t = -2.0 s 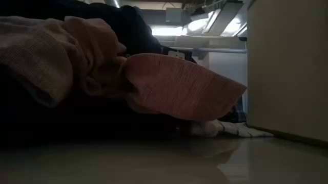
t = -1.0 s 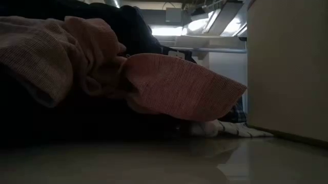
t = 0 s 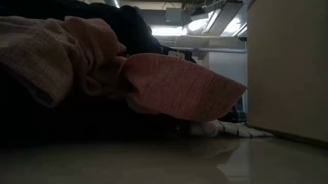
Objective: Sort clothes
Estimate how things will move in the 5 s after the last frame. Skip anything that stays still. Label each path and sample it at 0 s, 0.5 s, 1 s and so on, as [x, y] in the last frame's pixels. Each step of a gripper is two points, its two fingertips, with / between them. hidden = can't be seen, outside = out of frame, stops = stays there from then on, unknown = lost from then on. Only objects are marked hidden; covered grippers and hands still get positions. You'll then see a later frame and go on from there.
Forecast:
dark navy garment: [72, 23] [72, 23] [72, 23] [72, 23] [72, 23] [72, 23] [72, 23] [70, 23] [64, 23] [79, 13] [74, 5]

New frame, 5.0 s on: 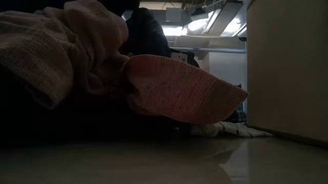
dark navy garment: [74, 5] [85, 8] [96, 11] [106, 13] [119, 11] [110, 16] hidden hidden hidden hidden hidden

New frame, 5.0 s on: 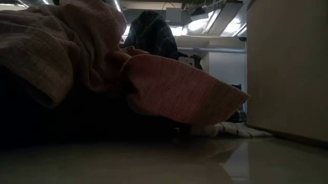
dark plaid shirt: [169, 64] [169, 64] [169, 64] [169, 64] [169, 64] [169, 64] [169, 64] [170, 69] [173, 79] [174, 85] [178, 74]
black robot gripper: outside outside outside outside outside [131, 13]/[135, 6] [139, 16]/[145, 11] [139, 39]/[151, 35] [131, 71]/[145, 67] [134, 84]/[140, 82] [163, 50]/[167, 48]

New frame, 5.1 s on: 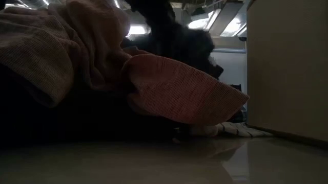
dark plaid shirt: [179, 72] [174, 49] [144, 34] [123, 39] [118, 53] [119, 58] [120, 62] stops
black robot gripper: [170, 41]/[174, 39] outside outside outside outside outside outside outside [155, 33]/[158, 25] [175, 60]/[178, 57] [161, 91]/[167, 87]

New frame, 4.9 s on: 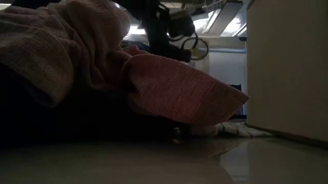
dark plaid shirt: [120, 62] [120, 62] [123, 60] [115, 54] [107, 47] hidden hidden hidden hidden hidden hidden
black robot gripper: [163, 89]/[169, 85] [154, 100]/[158, 98] [160, 72]/[164, 70] outside outside outside outside outside outside outside outside

